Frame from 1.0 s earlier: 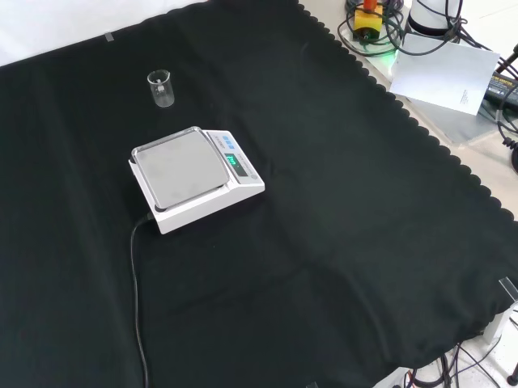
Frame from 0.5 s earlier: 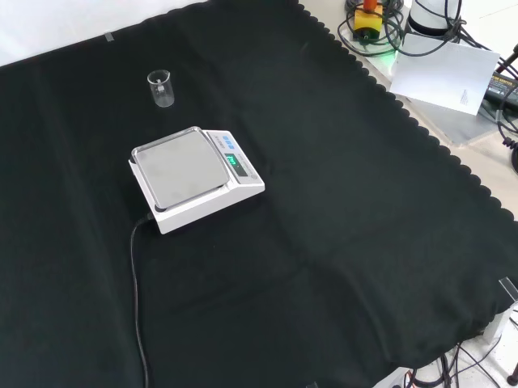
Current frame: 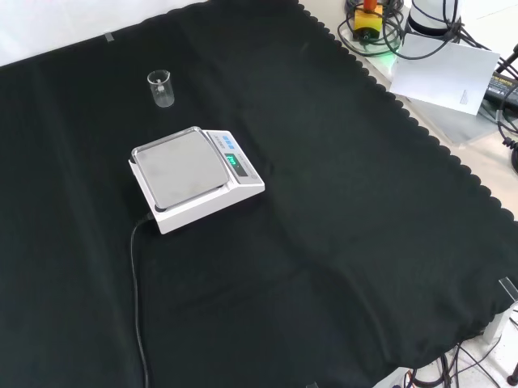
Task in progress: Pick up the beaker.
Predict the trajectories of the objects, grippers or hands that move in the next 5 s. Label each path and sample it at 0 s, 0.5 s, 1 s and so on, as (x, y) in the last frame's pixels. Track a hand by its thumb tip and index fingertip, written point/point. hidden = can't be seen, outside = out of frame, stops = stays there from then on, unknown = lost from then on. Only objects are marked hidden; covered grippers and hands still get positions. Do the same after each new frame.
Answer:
white and black robot hand: outside outside (214, 19)/(168, 18) (199, 25)/(157, 23) (181, 39)/(141, 40) (170, 52)/(133, 54) (175, 62)/(129, 63) (179, 73)/(123, 74) (177, 83)/(128, 86) (176, 88)/(134, 93) (176, 89)/(142, 94)

